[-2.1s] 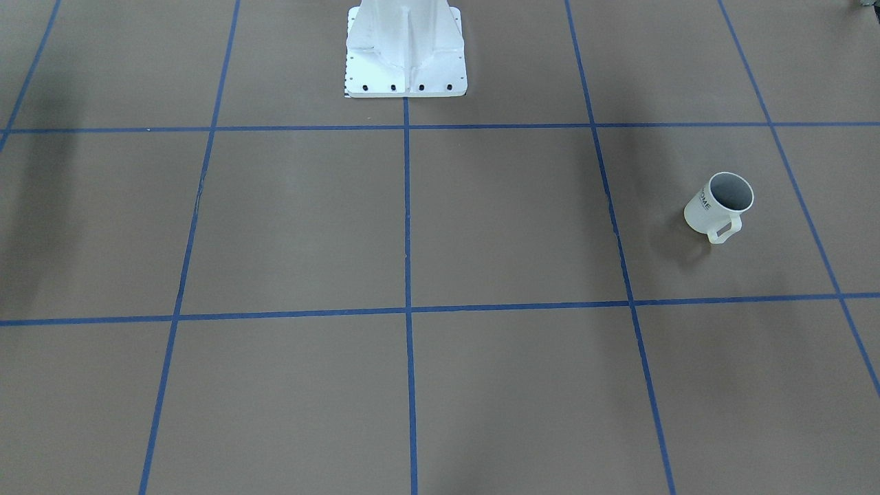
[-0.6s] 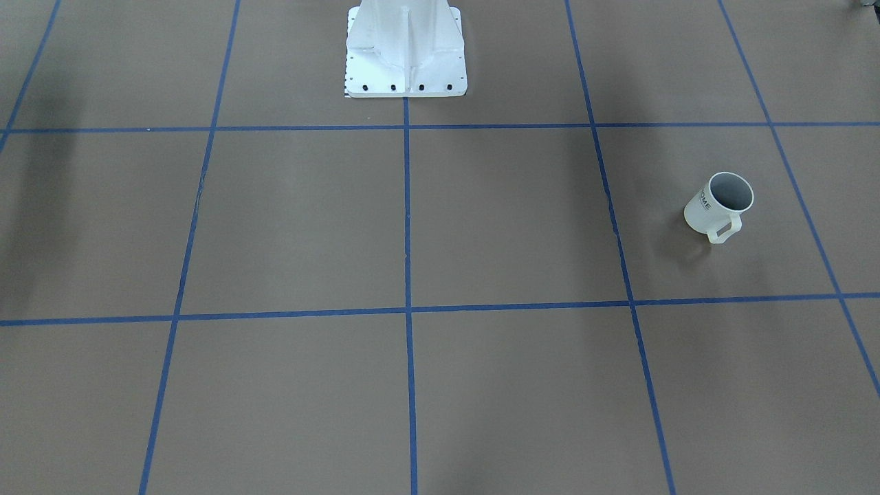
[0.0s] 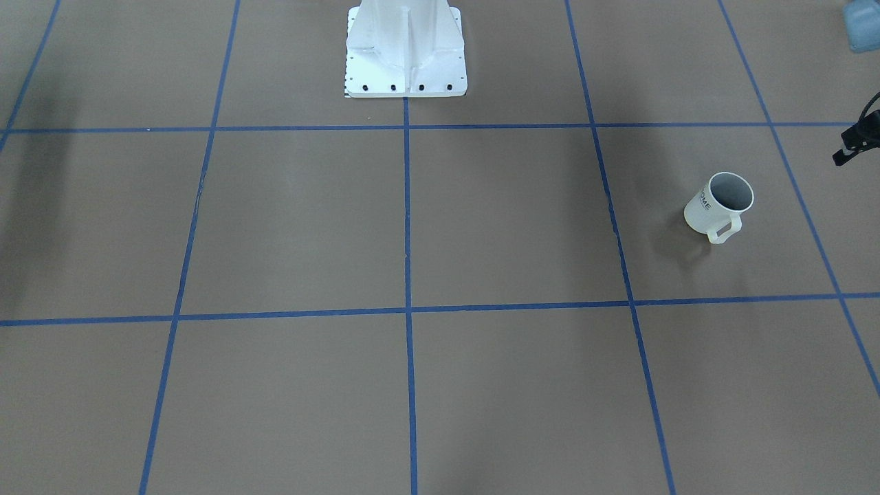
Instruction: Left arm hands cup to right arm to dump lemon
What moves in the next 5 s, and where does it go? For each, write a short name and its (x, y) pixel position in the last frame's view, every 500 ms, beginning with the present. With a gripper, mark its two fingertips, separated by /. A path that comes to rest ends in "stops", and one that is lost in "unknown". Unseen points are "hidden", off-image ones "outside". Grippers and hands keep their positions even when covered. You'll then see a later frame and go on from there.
white mug: (718, 206) (718, 206) (718, 206) (717, 206) (715, 206) (710, 207) (692, 217) (644, 246) (595, 276) (547, 281) (499, 279)
lemon slice: hidden hidden hidden hidden hidden hidden hidden hidden (582, 283) (546, 281) (499, 279)
robot's left gripper: outside/(837, 164) (815, 186)/(768, 183) (782, 200)/(737, 198) (761, 199)/(722, 197) (743, 200)/(730, 200) (737, 195)/(735, 195) (726, 203)/(725, 203) (697, 230)/(695, 230) (629, 260)/(627, 261) (553, 275)/(551, 276) (513, 265)/(510, 266)
robot's right gripper: outside outside outside outside outside outside outside (16, 235)/outside (124, 279)/(60, 309) (255, 282)/(191, 310) (335, 250)/(276, 275)

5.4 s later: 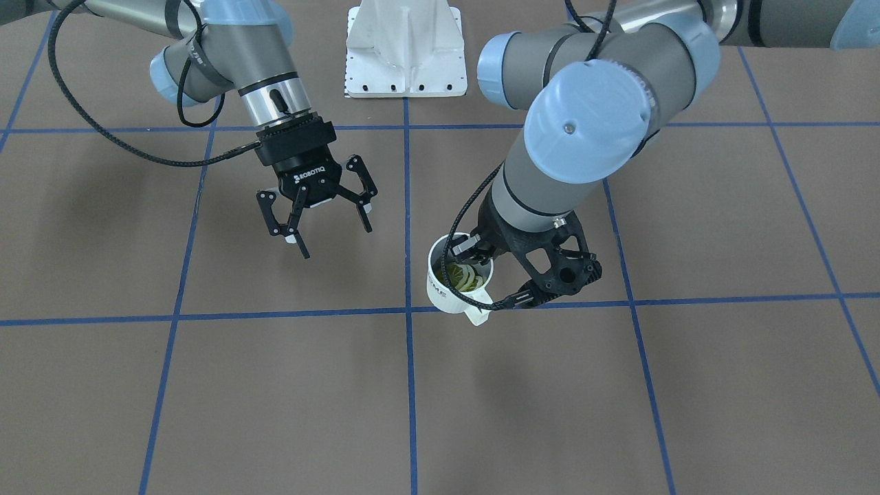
white mug: (459, 276) (435, 274) (411, 271) (395, 260) (385, 251) (381, 241) (374, 228) (369, 219) (368, 213) (368, 207) (368, 203)
lemon slice: (461, 276) (436, 274) (412, 271) (395, 260) (385, 250) (381, 240) (373, 225) (368, 215) (367, 209) (366, 203) (366, 198)
robot's left gripper: (485, 259)/(482, 260) (458, 262)/(456, 264) (436, 250)/(434, 251) (417, 238)/(415, 239) (409, 231)/(407, 232) (405, 217)/(403, 218) (396, 204)/(394, 205) (391, 191)/(389, 192) (388, 183)/(386, 184) (389, 180)/(386, 181) (389, 176)/(386, 177)
robot's right gripper: (367, 232)/(311, 256) (393, 213)/(340, 238) (393, 218)/(339, 239) (398, 211)/(343, 230) stops

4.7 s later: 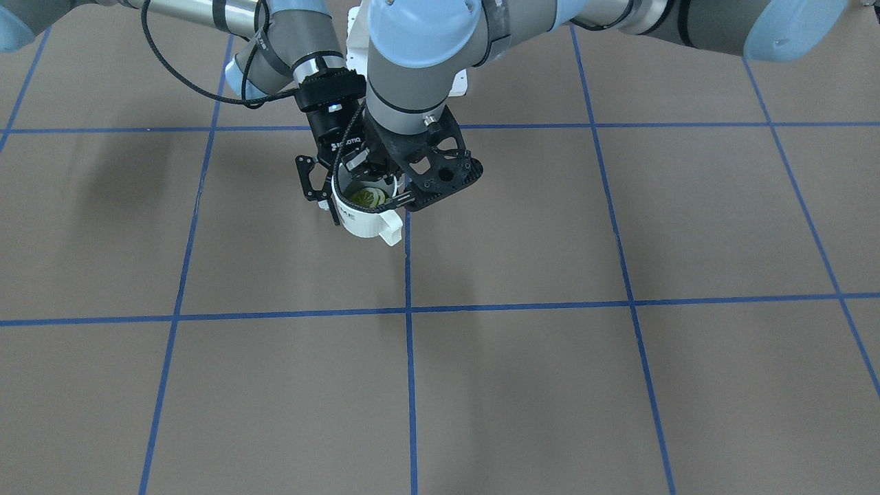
white mug: (367, 205) (368, 202) (324, 204) (248, 208) (171, 213) (85, 235) (1, 256) hidden hidden hidden hidden
robot's left gripper: (389, 178)/(387, 179) (389, 174)/(385, 176) (414, 150)/(359, 170) (445, 160)/(385, 183) (461, 175)/(404, 199) (468, 185)/(412, 209) (472, 190)/(418, 213) (469, 188)/(415, 211) (466, 187)/(412, 210) stops
robot's right gripper: (396, 208)/(340, 225) (396, 207)/(345, 224) (394, 207)/(342, 223) (346, 200)/(295, 221) (218, 227)/(162, 246) (92, 271)/(27, 289) outside outside outside outside outside

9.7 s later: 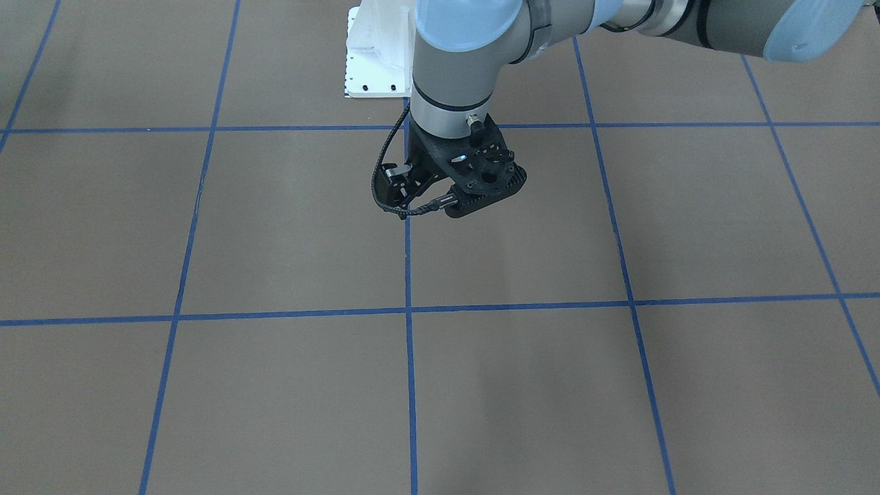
white mug: hidden hidden hidden hidden hidden hidden hidden hidden (63, 353) (153, 330) (248, 304)
robot's left gripper: (459, 192)/(402, 214) (459, 190)/(402, 213) (459, 184)/(401, 209) (460, 184)/(401, 209) (461, 185)/(402, 210) (463, 188)/(404, 212) (468, 192)/(409, 216) (490, 211)/(428, 234) (506, 244)/(444, 268) (513, 272)/(452, 297) (506, 279)/(444, 304)
robot's right gripper: outside outside outside outside outside outside outside outside (71, 359)/(33, 366) (218, 343)/(166, 351) (293, 313)/(240, 322)

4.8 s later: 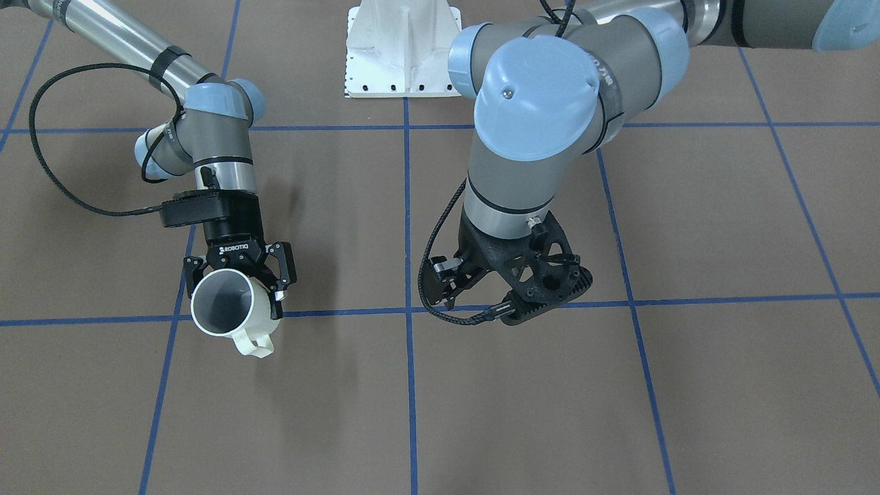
white mug: (235, 308) (275, 297) (315, 286) (350, 276) (353, 272) (356, 268) stops
robot's left gripper: (510, 278)/(449, 303) (486, 277)/(422, 302) (435, 249)/(371, 271) (415, 233)/(351, 253) (408, 230)/(351, 247) (407, 234)/(358, 249) (406, 237)/(362, 251) (403, 237)/(363, 250) (397, 237)/(365, 247) (383, 241)/(380, 242) (384, 241)/(381, 242)
robot's right gripper: (274, 321)/(222, 328) (329, 301)/(276, 310) (359, 293)/(306, 301) (380, 286)/(328, 293) (387, 281)/(334, 289) (389, 276)/(336, 284) (391, 274)/(337, 282) (392, 272)/(338, 280) (391, 271)/(337, 279) (388, 271)/(334, 279) (386, 264)/(327, 274)

